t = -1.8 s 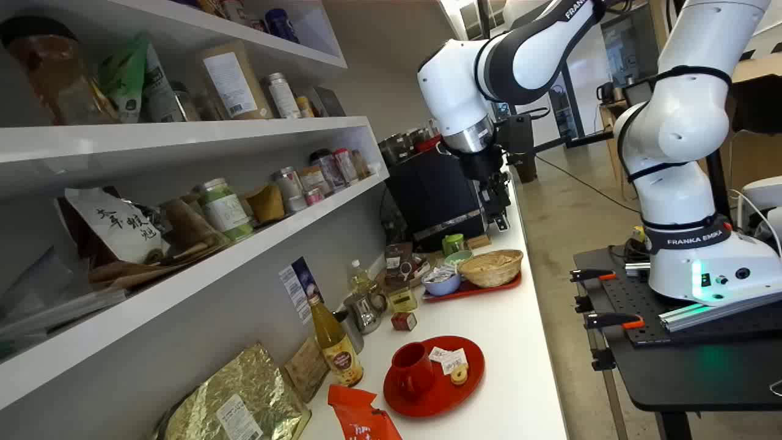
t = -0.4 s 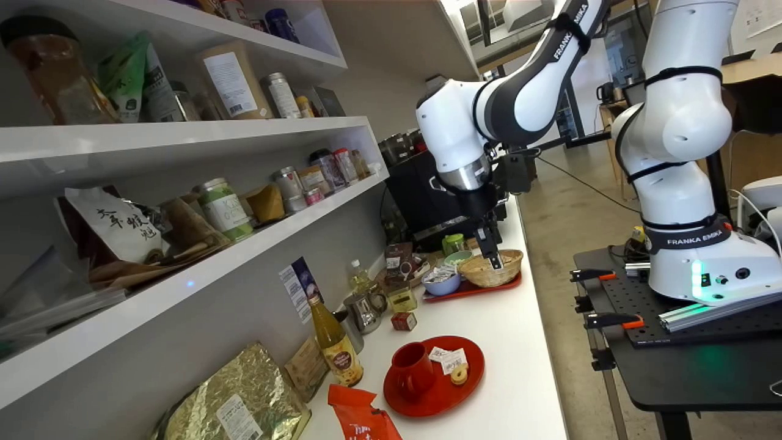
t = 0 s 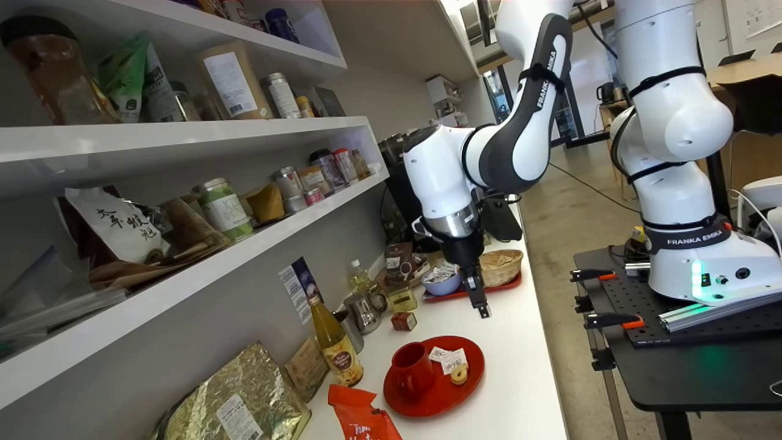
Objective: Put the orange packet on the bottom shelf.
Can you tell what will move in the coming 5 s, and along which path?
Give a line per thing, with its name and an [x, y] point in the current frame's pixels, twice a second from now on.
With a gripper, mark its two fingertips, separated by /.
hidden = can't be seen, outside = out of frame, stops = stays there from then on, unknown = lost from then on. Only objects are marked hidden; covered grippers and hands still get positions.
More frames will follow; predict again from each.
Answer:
orange packet: [365, 423] [365, 423] [360, 427] [340, 435] [337, 438] [334, 438] [336, 437] [370, 403] [430, 310] [453, 253] [453, 212]
gripper: [479, 288]/[484, 315] [443, 350]/[450, 387] [386, 415]/outside [349, 437]/outside outside outside outside [375, 420]/[375, 421] [431, 308]/[430, 309] [447, 244]/[446, 245] [450, 199]/[450, 200]

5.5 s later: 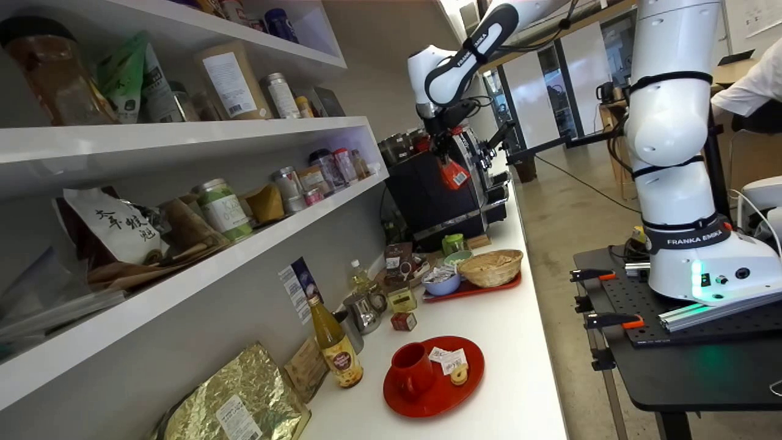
orange packet: [448, 170] [417, 163] [386, 156] [362, 155] [352, 162] stops
gripper: [446, 163]/[446, 164] [416, 157]/[416, 157] [385, 150]/[385, 150] [358, 147]/[358, 147] [350, 154]/[350, 155] [344, 161]/[344, 161] [351, 164]/[349, 168] [365, 149]/[360, 159] [372, 137]/[367, 146] [366, 142]/[359, 150] [358, 152]/[349, 161]

